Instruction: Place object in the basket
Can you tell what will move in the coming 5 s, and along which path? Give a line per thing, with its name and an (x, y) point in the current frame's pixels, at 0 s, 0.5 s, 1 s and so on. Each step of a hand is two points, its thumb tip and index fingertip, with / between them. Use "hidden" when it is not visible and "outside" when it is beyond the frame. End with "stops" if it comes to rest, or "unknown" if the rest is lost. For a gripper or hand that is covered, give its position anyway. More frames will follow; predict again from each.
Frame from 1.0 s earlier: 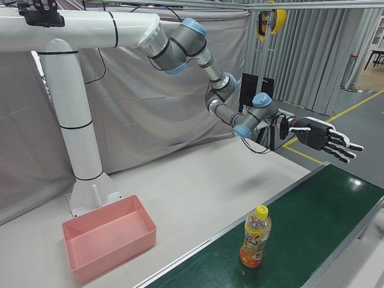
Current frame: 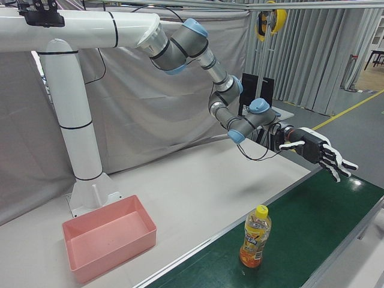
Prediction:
orange drink bottle with yellow cap: (256, 238) (256, 238) (256, 238) (256, 238) (256, 238) (254, 237) (252, 237) (250, 237) (214, 230) (177, 223) (140, 215)
five-fingered robot hand: (280, 147)/(358, 167) (266, 166)/(344, 192) (251, 181)/(330, 217) (242, 193)/(322, 233) (237, 204)/(317, 248) (235, 215)/(298, 249) (234, 226)/(273, 245) (233, 236)/(249, 242) (197, 227)/(209, 236) (162, 218)/(170, 229) (127, 209)/(130, 223)

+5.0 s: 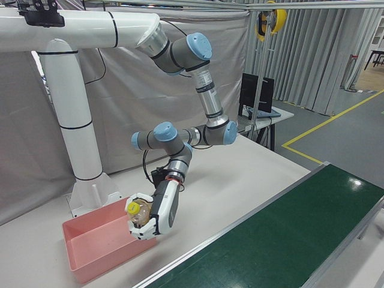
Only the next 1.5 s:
orange drink bottle with yellow cap: (140, 215) (128, 216) (116, 218) (107, 218)
five-fingered robot hand: (127, 209)/(130, 223) (114, 203)/(118, 223) (102, 197)/(105, 222) (93, 192)/(96, 222)

